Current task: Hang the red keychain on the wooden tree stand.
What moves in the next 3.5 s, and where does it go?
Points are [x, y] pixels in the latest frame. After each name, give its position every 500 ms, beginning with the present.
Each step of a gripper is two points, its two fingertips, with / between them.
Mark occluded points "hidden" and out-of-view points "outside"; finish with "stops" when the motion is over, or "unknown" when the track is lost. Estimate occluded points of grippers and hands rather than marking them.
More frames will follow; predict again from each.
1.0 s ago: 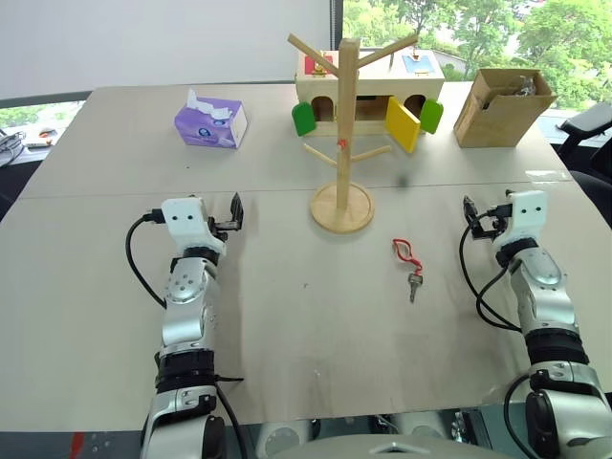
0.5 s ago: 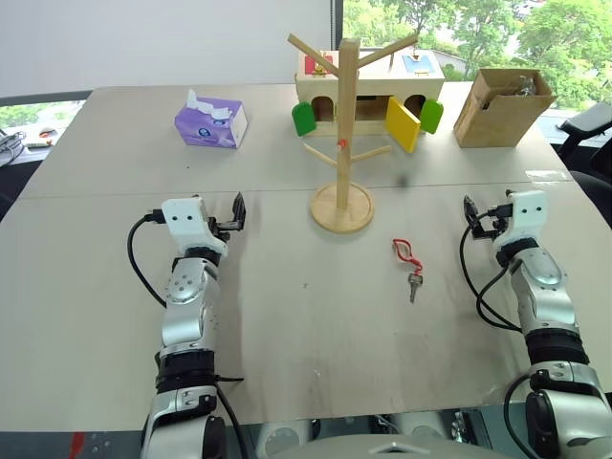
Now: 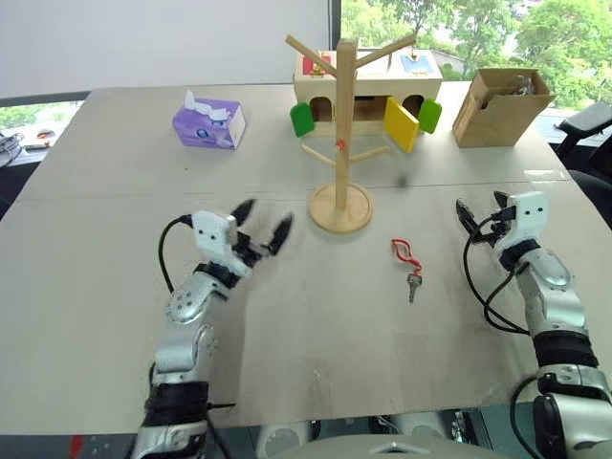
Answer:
red keychain with key: [411, 268] [411, 268] [411, 268] [414, 251] [419, 223] [410, 173] [373, 164] [358, 168]
left gripper: [255, 199]/[292, 213] [317, 277]/[335, 334] [319, 270]/[339, 323] [318, 254]/[340, 304] [314, 236]/[340, 281] [306, 195]/[338, 234] [296, 171]/[331, 206] [291, 169]/[328, 202]
right gripper: [457, 200]/[494, 191] [433, 247]/[458, 220] [412, 263]/[437, 237] [412, 252]/[430, 232] [420, 226]/[430, 217] [415, 180]/[418, 175] [379, 160]/[383, 153] [364, 167]/[367, 160]

